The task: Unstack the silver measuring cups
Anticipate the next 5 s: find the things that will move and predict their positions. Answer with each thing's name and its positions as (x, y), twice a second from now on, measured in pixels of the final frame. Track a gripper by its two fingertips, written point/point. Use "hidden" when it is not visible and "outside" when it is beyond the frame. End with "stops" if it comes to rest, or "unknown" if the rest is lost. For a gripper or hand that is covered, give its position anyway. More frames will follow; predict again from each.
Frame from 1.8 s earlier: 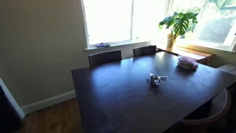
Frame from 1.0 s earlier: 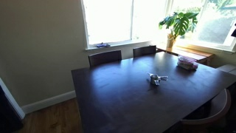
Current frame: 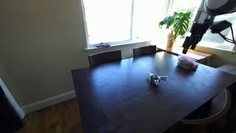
gripper: (192, 49)/(185, 53) (191, 49)/(184, 53) (183, 54)/(175, 58) (172, 63)/(165, 67) (171, 64)/(164, 68) (169, 66)/(162, 70) (162, 73)/(155, 77) (157, 74)/(151, 78) (157, 78)/(151, 82) (155, 78)/(149, 82) (155, 79)/(150, 83)

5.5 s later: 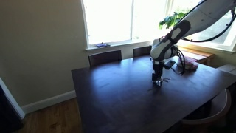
smallest silver measuring cup: (155, 78) (162, 80) (167, 82) (167, 82) (167, 82) (167, 82) (167, 82) (167, 82) (166, 82) (162, 80) (162, 80)
small silver measuring cup: (160, 79) (166, 82) (171, 84) (171, 84) (171, 84) (171, 84) (171, 84) (171, 84) (171, 84) (168, 82) (168, 81)
medium silver measuring cup: (159, 80) (165, 83) (171, 86) (171, 86) (171, 86) (171, 86) (171, 86) (171, 86) (170, 85) (169, 84) (168, 83)
large silver measuring cup: (157, 81) (163, 84) (168, 87) (168, 87) (168, 87) (168, 87) (168, 87) (168, 87) (168, 87) (167, 86) (167, 85)
gripper: (160, 80)/(156, 85) (166, 83)/(164, 88) (169, 84)/(168, 90) (165, 75)/(162, 81) (170, 75)/(165, 80) (171, 78)/(165, 83) (170, 81)/(164, 86) (167, 84)/(162, 87) (165, 84)/(162, 86) (163, 85)/(163, 85) (164, 84)/(163, 84)

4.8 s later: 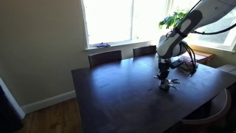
smallest silver measuring cup: (162, 80) (162, 81) (163, 81) (161, 79) (158, 83) (154, 89) (154, 91) stops
gripper: (163, 84)/(163, 84) (164, 83)/(164, 84) (165, 83)/(164, 83) (163, 81)/(163, 81) (161, 85)/(160, 86) (157, 92)/(157, 92) (155, 90)/(154, 93) (161, 76)/(159, 82) (168, 69)/(164, 75) (169, 67)/(164, 72) (169, 72)/(162, 77)

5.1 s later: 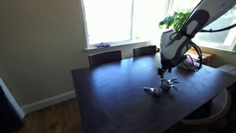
small silver measuring cup: (168, 82) (168, 82) (168, 82) (168, 82) (168, 82) (167, 81) (166, 80) (165, 79) (164, 79) (163, 80) (161, 82)
medium silver measuring cup: (168, 83) (168, 83) (168, 83) (168, 83) (168, 83) (167, 83) (166, 82) (165, 81) (164, 81) (162, 82) (160, 83)
large silver measuring cup: (167, 85) (167, 85) (167, 85) (167, 85) (167, 85) (166, 85) (164, 84) (163, 83) (162, 83) (160, 83) (158, 84)
gripper: (169, 73)/(162, 78) (172, 74)/(165, 79) (174, 77)/(166, 82) (172, 77)/(166, 82) (169, 80)/(167, 82) (168, 80)/(167, 81) (167, 79)/(166, 79) (165, 78)/(165, 78) (164, 77)/(164, 78) (164, 79)/(164, 79) (162, 80)/(162, 81)

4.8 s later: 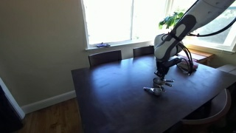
small silver measuring cup: (161, 81) (160, 82) (160, 82) (160, 82) (160, 82) (160, 82) (160, 82) (159, 80) (157, 78) (158, 75) (160, 71)
medium silver measuring cup: (160, 82) (159, 83) (159, 83) (159, 83) (159, 83) (159, 83) (159, 83) (157, 82) stops
gripper: (163, 80)/(162, 80) (164, 80)/(161, 82) (166, 76)/(159, 80) (170, 69)/(165, 75) (174, 72)/(171, 78) (172, 76)/(171, 83) (169, 79)/(168, 84) (167, 81)/(167, 83) (165, 80)/(165, 81) (165, 76)/(165, 77) (166, 71)/(166, 71)

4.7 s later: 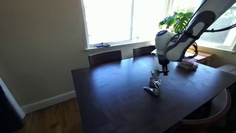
small silver measuring cup: (159, 73) (161, 69) (164, 66) (164, 70) (164, 73) (163, 74) stops
gripper: (165, 74)/(165, 74) (167, 69)/(167, 69) (171, 68)/(171, 69) (170, 74)/(170, 74) (170, 77)/(170, 77) (170, 77)/(169, 78) (169, 73)/(166, 77) (168, 68)/(163, 74) (166, 69)/(161, 74) (166, 75)/(159, 80) (167, 79)/(158, 82)

